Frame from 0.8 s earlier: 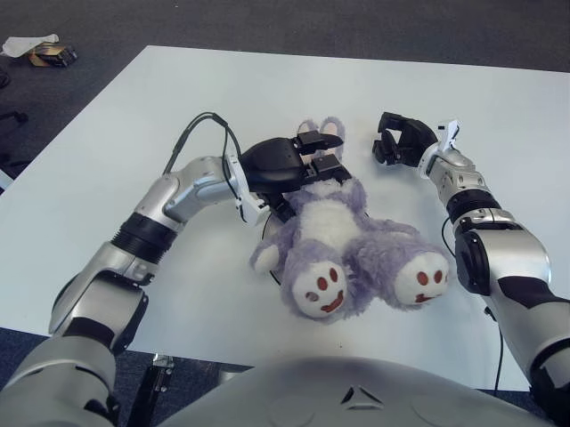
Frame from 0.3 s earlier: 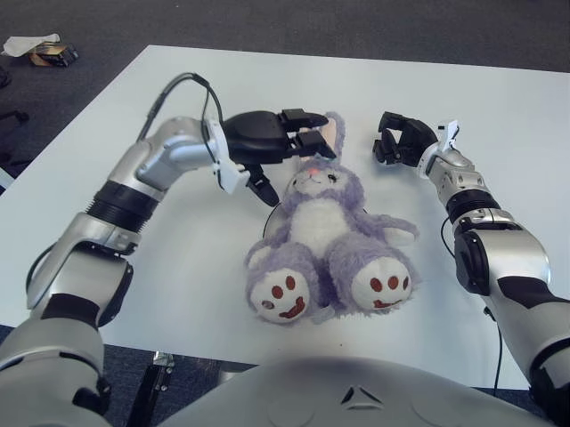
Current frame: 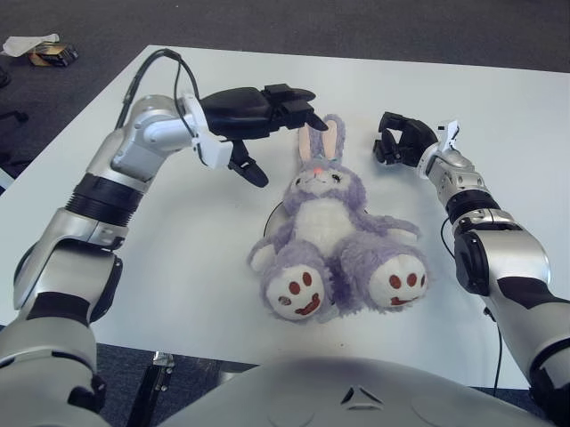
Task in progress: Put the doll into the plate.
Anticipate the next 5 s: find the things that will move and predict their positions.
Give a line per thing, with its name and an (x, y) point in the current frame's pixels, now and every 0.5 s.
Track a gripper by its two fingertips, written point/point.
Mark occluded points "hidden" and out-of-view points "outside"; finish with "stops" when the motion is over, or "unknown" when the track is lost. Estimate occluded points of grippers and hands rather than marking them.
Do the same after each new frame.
purple plush rabbit doll: (333, 233) (333, 233) (333, 233) (333, 233) (339, 230) (347, 227) (347, 227) (347, 227) (349, 229) (349, 232) (349, 234)
left gripper: (265, 185)/(315, 96) (245, 162)/(300, 92) (239, 141)/(292, 74) (254, 141)/(268, 85) (246, 138)/(249, 106) (230, 133)/(232, 126) (232, 134)/(235, 127) (235, 136)/(240, 129) (240, 138)/(245, 131) (243, 140)/(251, 134) (246, 141)/(255, 136)
right gripper: (385, 133)/(379, 130) (385, 134)/(379, 131) (383, 135)/(377, 131) (384, 135)/(377, 131) (390, 140)/(385, 134) (397, 145)/(395, 139) (413, 145)/(410, 140) (419, 144)/(414, 144) (426, 147)/(418, 155) (434, 151)/(423, 162) (436, 153)/(425, 163)

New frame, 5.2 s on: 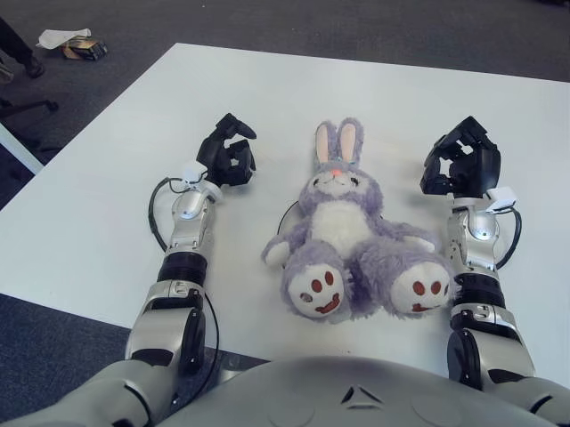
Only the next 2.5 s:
right gripper: (436, 154)/(425, 164) (424, 159)/(415, 171) (420, 168)/(408, 178) (418, 172)/(406, 181) (417, 176)/(403, 185) (417, 178)/(403, 187)

